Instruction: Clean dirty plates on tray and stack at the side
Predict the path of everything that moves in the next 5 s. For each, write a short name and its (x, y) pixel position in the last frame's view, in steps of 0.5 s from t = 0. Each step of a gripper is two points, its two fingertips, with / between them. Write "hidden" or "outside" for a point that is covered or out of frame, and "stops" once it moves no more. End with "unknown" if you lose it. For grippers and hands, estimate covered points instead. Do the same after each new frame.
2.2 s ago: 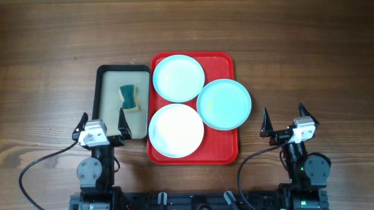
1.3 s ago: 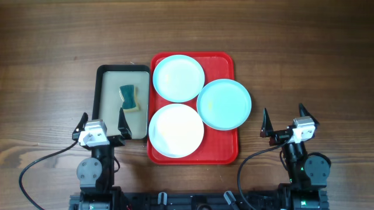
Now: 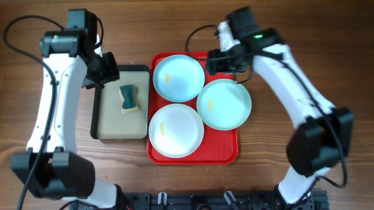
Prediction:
green and yellow sponge: (129, 98) (129, 98) (129, 98) (129, 98) (130, 98) (122, 87) (111, 71) (112, 72) (110, 73) (111, 68) (129, 64)
robot's left gripper: (102, 81)/(116, 77) (110, 85)/(120, 82) (112, 95)/(122, 91) (120, 101)/(129, 98) (127, 101)/(134, 99) (122, 81)/(122, 81) (110, 76)/(111, 76) stops
robot's right gripper: (207, 67)/(224, 66) (205, 74)/(206, 74) (203, 77)/(204, 77) stops

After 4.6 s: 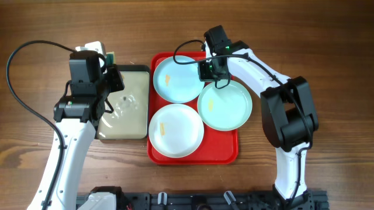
green and yellow sponge: (112, 67) (133, 64) (154, 64) (164, 70) (163, 72) (164, 73) (167, 77) (186, 79) (177, 76) (170, 75) (178, 79)
robot's left gripper: (110, 70)/(110, 70) (110, 68)/(110, 68) (162, 62)/(162, 62) (166, 67)/(167, 67) (164, 71)/(164, 71) (164, 72)/(164, 72) (166, 77)/(166, 77) (187, 80)/(187, 80) (163, 60)/(163, 60) (166, 73)/(166, 73) (173, 78)/(173, 78)

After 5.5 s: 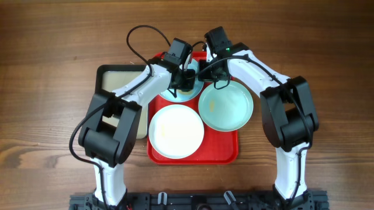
green and yellow sponge: (186, 83) (164, 67) (139, 63) (100, 105) (107, 106) (113, 106) (119, 107) stops
light blue plate: (179, 79) (178, 79) (179, 79) (168, 55) (151, 55) (133, 56) (116, 57) (117, 57) (117, 57) (113, 64) (142, 58)
robot's left gripper: (188, 84)/(188, 84) (164, 66)/(164, 66) (145, 64)/(145, 64) (96, 100)/(96, 100) (107, 108)/(107, 108) (114, 109)/(114, 109) stops
robot's right gripper: (202, 77)/(202, 77) (201, 77)/(202, 77) (203, 77)/(203, 77) (193, 51)/(194, 51) (152, 58)/(153, 58) (143, 42)/(143, 42) (120, 36)/(120, 36) (112, 38)/(112, 38) (112, 38)/(112, 38) (118, 46)/(118, 46) (155, 55)/(155, 55)

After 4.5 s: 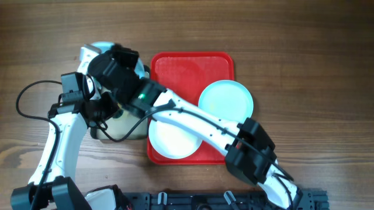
light blue plate: (113, 64) (142, 58) (196, 57) (269, 64) (268, 69) (267, 74) stops
mint green plate: (226, 106) (226, 106) (226, 106) (226, 106) (226, 106) (226, 106) (226, 106) (226, 106) (225, 106) (219, 95) (209, 78)
robot's right gripper: (118, 46)/(118, 46) (155, 55)/(155, 55) (231, 46)/(231, 46) (301, 69)/(301, 69) (295, 85)/(295, 85) (284, 85)/(290, 87) (275, 79)/(284, 83) (246, 107)/(256, 108) (248, 107)/(254, 108) (249, 110)/(250, 110) (239, 77)/(239, 77)

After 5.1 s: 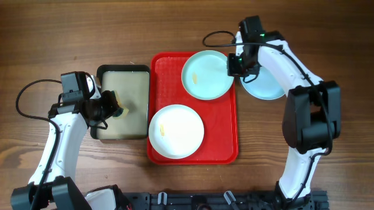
green and yellow sponge: (119, 106) (119, 106) (119, 104) (112, 70) (134, 66) (156, 61) (169, 58) (171, 54) (171, 61) (171, 63) (171, 65)
mint green plate: (207, 75) (192, 72) (188, 75) (188, 75) (188, 75) (188, 75) (188, 75) (189, 79) (186, 76) stops
robot's left gripper: (116, 107)/(116, 106) (116, 107)/(116, 106) (116, 106)/(116, 106) (111, 74)/(111, 74) (152, 52)/(152, 52) (165, 59)/(166, 59) (167, 59)/(168, 59) (168, 55)/(168, 55) (169, 62)/(169, 62) (170, 64)/(170, 64) (171, 64)/(171, 64)
robot's right gripper: (232, 73)/(232, 73) (216, 71)/(217, 71) (207, 73)/(217, 74) (215, 67)/(229, 68) (210, 74)/(220, 75) (211, 73)/(217, 73) (211, 74)/(214, 74) (213, 78)/(214, 78) (207, 80)/(211, 81) (210, 76)/(213, 76) (211, 76)/(212, 76)

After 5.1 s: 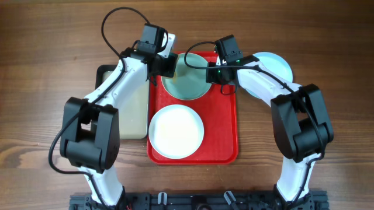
green and yellow sponge: (171, 66) (171, 69) (174, 74) (181, 78) (188, 69) (179, 61) (169, 70) (157, 63) (146, 56) (130, 56) (108, 69)
mint green plate: (186, 76) (186, 76) (188, 76) (188, 76) (188, 76) (188, 76) (188, 76) (187, 76) (187, 76) (187, 73) (188, 64)
robot's left gripper: (171, 66)/(171, 66) (171, 69)/(171, 69) (173, 74)/(173, 74) (185, 78)/(185, 78) (196, 83)/(196, 83) (175, 59)/(175, 59) (172, 73)/(172, 73) (190, 82)/(191, 82) (197, 82)/(197, 82) (99, 70)/(99, 70) (106, 70)/(106, 70)
robot's right gripper: (211, 76)/(212, 76) (211, 76)/(212, 76) (211, 76)/(212, 76) (212, 76)/(212, 76) (212, 76)/(212, 76) (212, 76)/(212, 76) (212, 76)/(212, 76) (212, 76)/(212, 76) (212, 76)/(212, 76) (210, 75)/(216, 76) (214, 62)/(214, 62)

